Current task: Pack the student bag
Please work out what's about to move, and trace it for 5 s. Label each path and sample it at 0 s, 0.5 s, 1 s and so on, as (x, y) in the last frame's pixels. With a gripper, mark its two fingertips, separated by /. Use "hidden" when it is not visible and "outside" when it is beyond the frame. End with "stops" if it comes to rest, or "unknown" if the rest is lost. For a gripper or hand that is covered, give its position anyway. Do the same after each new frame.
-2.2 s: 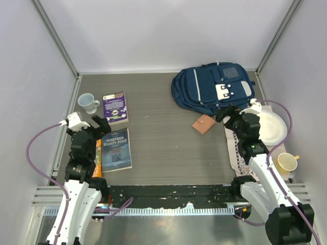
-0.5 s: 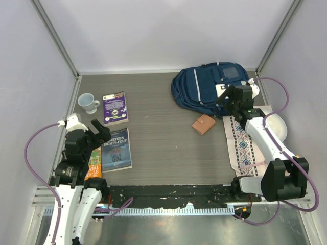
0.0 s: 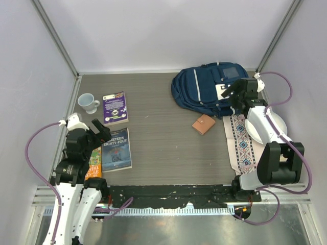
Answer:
navy blue backpack: (212, 89) (212, 89) (212, 89) (212, 89) (211, 87) (204, 83) (179, 93) (174, 96) (171, 99) stops
robot's left gripper: (92, 137)/(109, 128) (93, 138)/(110, 129) (94, 138)/(111, 129) (95, 138)/(111, 129) (100, 134)/(115, 126) (123, 124)/(138, 119) (159, 120)/(176, 121) (173, 119)/(190, 121) (174, 117)/(189, 118) (176, 111)/(185, 111) (181, 110)/(181, 110)
robot's right gripper: (224, 95)/(236, 106) (226, 100)/(234, 112) (226, 106)/(233, 118) (224, 107)/(230, 117) (226, 107)/(226, 107) (220, 88)/(220, 88) (197, 95)/(197, 95) (193, 96)/(193, 96) (189, 96)/(189, 96) (189, 96)/(190, 96) (190, 100)/(190, 100)

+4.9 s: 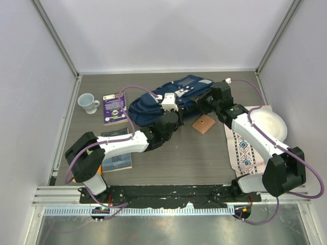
robot's left gripper: (180, 110)/(182, 110) (177, 114)/(177, 114) (169, 127)/(169, 127) (173, 138)/(174, 138) (174, 140)/(175, 140) (175, 140)/(176, 140) (175, 140)/(176, 140) (177, 143)/(178, 143) (177, 144)/(181, 145) (176, 142)/(182, 142) (177, 140)/(178, 140)
robot's right gripper: (190, 100)/(190, 100) (192, 100)/(192, 100) (199, 98)/(199, 98) (197, 98)/(201, 103) (208, 96)/(216, 105) (184, 122)/(191, 130) (183, 125)/(189, 131) (185, 128)/(186, 129) stops

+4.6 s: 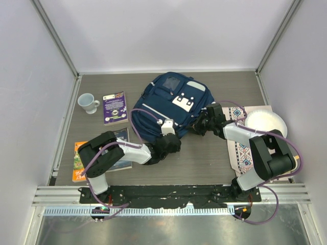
navy blue backpack: (172, 106) (173, 107) (170, 109) (163, 113) (162, 113) (162, 113) (165, 112) (166, 112) stops
robot's left gripper: (176, 141)/(180, 141) (176, 140)/(176, 140) (169, 144)/(169, 144) (175, 149)/(175, 149) (183, 145)/(183, 145) (182, 145)/(183, 145) (159, 147)/(159, 147) (155, 147)/(155, 147) (168, 144)/(168, 144) (170, 144)/(170, 144) (152, 141)/(153, 141)
robot's right gripper: (185, 129)/(186, 130) (187, 129)/(187, 129) (193, 119)/(193, 120) (198, 106)/(204, 112) (190, 124)/(197, 130) (188, 130)/(188, 130) (197, 123)/(197, 123) (199, 118)/(205, 124) (184, 132)/(190, 139) (183, 136)/(184, 136) (183, 131)/(183, 131)

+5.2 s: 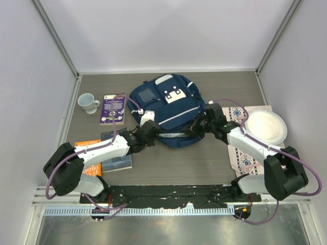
robot's left gripper: (149, 138)/(149, 138) (142, 131)/(142, 131) (136, 132)/(147, 131) (121, 130)/(139, 127) (101, 143)/(118, 135) (95, 148)/(109, 136) (99, 151)/(113, 139) (103, 152)/(116, 141) (105, 148)/(118, 137) (109, 143)/(122, 133) (106, 150)/(119, 139)
robot's right gripper: (183, 130)/(183, 131) (184, 129)/(184, 129) (182, 126)/(185, 130) (185, 116)/(193, 120) (156, 130)/(165, 131) (141, 142)/(150, 143) (130, 150)/(137, 150) (127, 151)/(133, 151) (128, 151)/(130, 151) (130, 150)/(130, 150) (135, 149)/(135, 149)

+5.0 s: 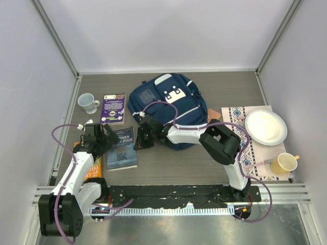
blue Nineteen Eighty-Four book: (121, 149) (123, 148) (125, 147) (127, 147) (128, 147) (130, 145) (134, 143) (139, 136) (141, 137) (138, 140) (135, 142)
robot's left gripper: (106, 150)/(119, 139) (107, 153)/(120, 142) (113, 149)/(125, 139) (114, 148)/(125, 140) (115, 148)/(124, 140) (114, 149)/(125, 140) (107, 141)/(120, 131) (117, 134)/(128, 125) (132, 134)/(140, 127) (133, 135)/(140, 128) (130, 137)/(133, 135)
robot's right gripper: (136, 149)/(136, 149) (136, 147)/(142, 148) (134, 147)/(141, 148) (135, 147)/(141, 148) (137, 146)/(141, 147) (138, 146)/(139, 146) (142, 141)/(143, 141) (149, 131)/(150, 131) (154, 132)/(155, 133) (152, 139)/(153, 139) (147, 143)/(147, 144)

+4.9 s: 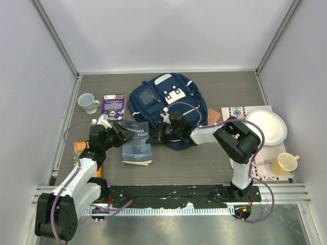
blue Nineteen Eighty-Four book: (136, 142) (131, 141) (130, 118) (131, 103) (133, 100) (133, 101) (133, 102) (133, 103) stops
robot's left gripper: (130, 137)/(135, 133) (124, 136)/(126, 134) (121, 113)/(123, 111) (125, 96)/(126, 95) (126, 95)/(127, 94) (125, 98)/(126, 96) (127, 99)/(128, 97) (127, 99)/(128, 98) (126, 99)/(126, 98) (124, 103)/(125, 101) (123, 106)/(124, 103)
robot's right gripper: (146, 143)/(147, 143) (144, 139)/(153, 142) (145, 131)/(151, 136) (141, 123)/(143, 134) (138, 113)/(139, 125) (137, 114)/(138, 125) (136, 115)/(137, 127) (140, 113)/(139, 126) (140, 114)/(139, 123) (142, 113)/(142, 117) (141, 112)/(142, 113)

